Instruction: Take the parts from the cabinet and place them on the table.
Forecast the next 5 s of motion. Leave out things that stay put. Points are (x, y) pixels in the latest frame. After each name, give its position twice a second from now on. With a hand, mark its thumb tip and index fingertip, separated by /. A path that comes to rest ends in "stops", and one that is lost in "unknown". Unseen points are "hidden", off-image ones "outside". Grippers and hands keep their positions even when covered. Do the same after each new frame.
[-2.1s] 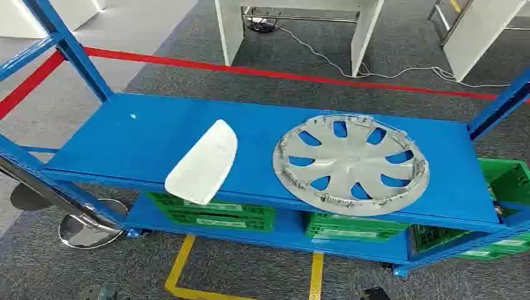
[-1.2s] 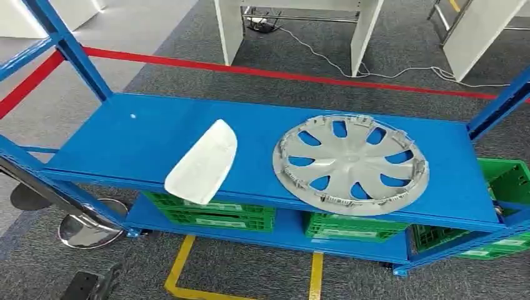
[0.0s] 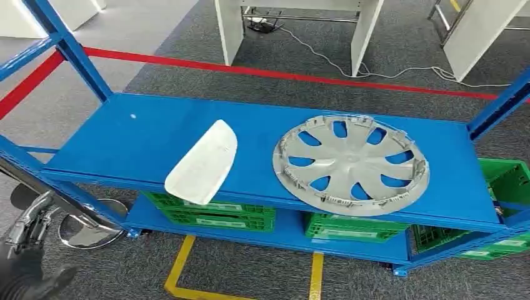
left robot hand: (75, 269)/(51, 193) (130, 248)/(95, 183) (173, 235)/(149, 181) (176, 232)/(171, 186) (176, 222)/(177, 176) (179, 217)/(180, 173) (176, 220)/(178, 175) (174, 222)/(176, 178) (176, 217)/(178, 173) (180, 213)/(182, 168) (191, 209)/(193, 164)

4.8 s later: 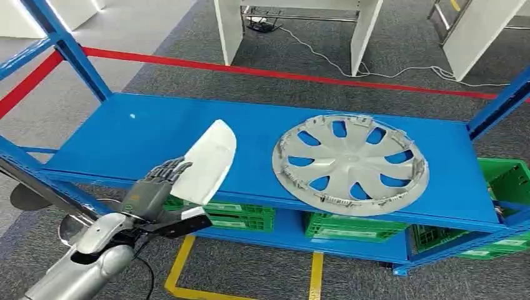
white curved plastic cover: (204, 165) (204, 165) (204, 165) (204, 165) (204, 165) (204, 165) (203, 167) (198, 172) (170, 166) (159, 163) (145, 149)
left robot hand: (190, 208)/(192, 163) (193, 211)/(196, 167) (188, 219)/(194, 176) (185, 226)/(190, 181) (181, 229)/(186, 183) (176, 230)/(181, 184) (168, 214)/(174, 191) (161, 207)/(167, 194) (155, 200)/(159, 193) (150, 197)/(154, 190) (138, 186)/(143, 180)

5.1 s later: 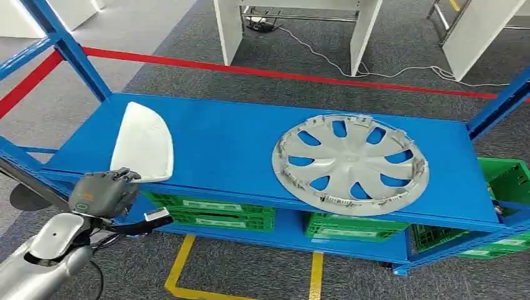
white curved plastic cover: (142, 146) (129, 125) (119, 113) (111, 109) (101, 111) (92, 114) (87, 117) (83, 119) (73, 124) (59, 135) (32, 144)
left robot hand: (136, 184)/(141, 177) (122, 170)/(127, 163) (112, 163)/(118, 155) (104, 160)/(110, 153) (97, 161)/(102, 153) (89, 162)/(94, 154) (84, 163)/(89, 157) (81, 165)/(85, 158) (73, 169)/(77, 162) (58, 182)/(62, 175) (31, 193)/(36, 185)

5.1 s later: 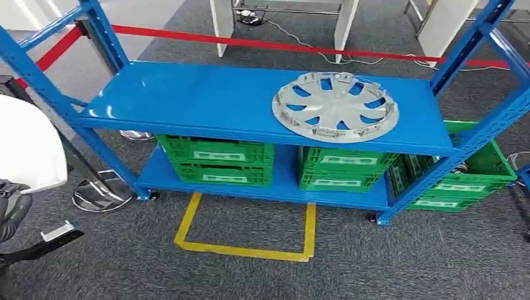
white curved plastic cover: (27, 146) (17, 153) (17, 151) (18, 149) (18, 147) (23, 145) (22, 145) (27, 143) (23, 142) stops
left robot hand: (26, 195)/(30, 187) (12, 203)/(17, 196) (14, 201)/(19, 194) (17, 200)/(21, 192) (16, 197)/(20, 190) (22, 196)/(26, 188) (20, 196)/(24, 188) (26, 195)/(31, 187) stops

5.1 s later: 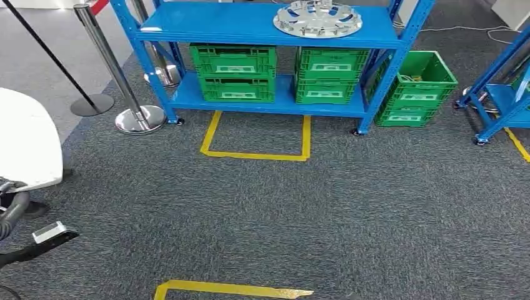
white curved plastic cover: (23, 140) (17, 143) (18, 146) (18, 145) (23, 138) (29, 137) (33, 138) (39, 138) (51, 138) stops
left robot hand: (23, 192)/(27, 185) (16, 193)/(20, 186) (17, 196)/(21, 189) (17, 195)/(21, 187) (23, 191)/(27, 183) (28, 189)/(33, 182) (33, 188)/(37, 181) (38, 186)/(42, 179) (47, 181)/(46, 172) stops
human hand: outside outside outside outside (70, 72)/(65, 75) (124, 64)/(119, 66) (192, 55)/(187, 56) (258, 48)/(253, 48) (316, 49)/(311, 49) (387, 57)/(382, 58) (401, 62)/(396, 62)

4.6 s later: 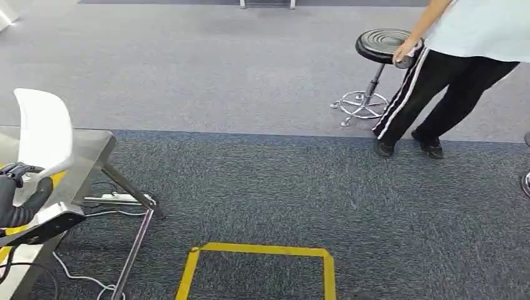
white curved plastic cover: (43, 135) (52, 138) (61, 140) (68, 139) (70, 139) (71, 141) (72, 143) (70, 144) (63, 148) (55, 153) (53, 154)
left robot hand: (46, 178)/(44, 169) (51, 180)/(49, 171) (57, 181)/(56, 172) (63, 180)/(62, 171) (66, 179)/(64, 170) (67, 179)/(65, 170) (67, 180)/(64, 170) (65, 181)/(61, 171) (58, 184)/(54, 175) (50, 188)/(47, 178) (48, 190)/(44, 180)
human hand: (398, 61)/(393, 61) (402, 62)/(397, 63) (403, 62)/(397, 63) (403, 61)/(397, 62) (410, 64)/(404, 66) (412, 69)/(407, 70) (418, 73)/(413, 73) (425, 75)/(420, 76) (426, 77)/(420, 77) (429, 78)/(423, 79) outside

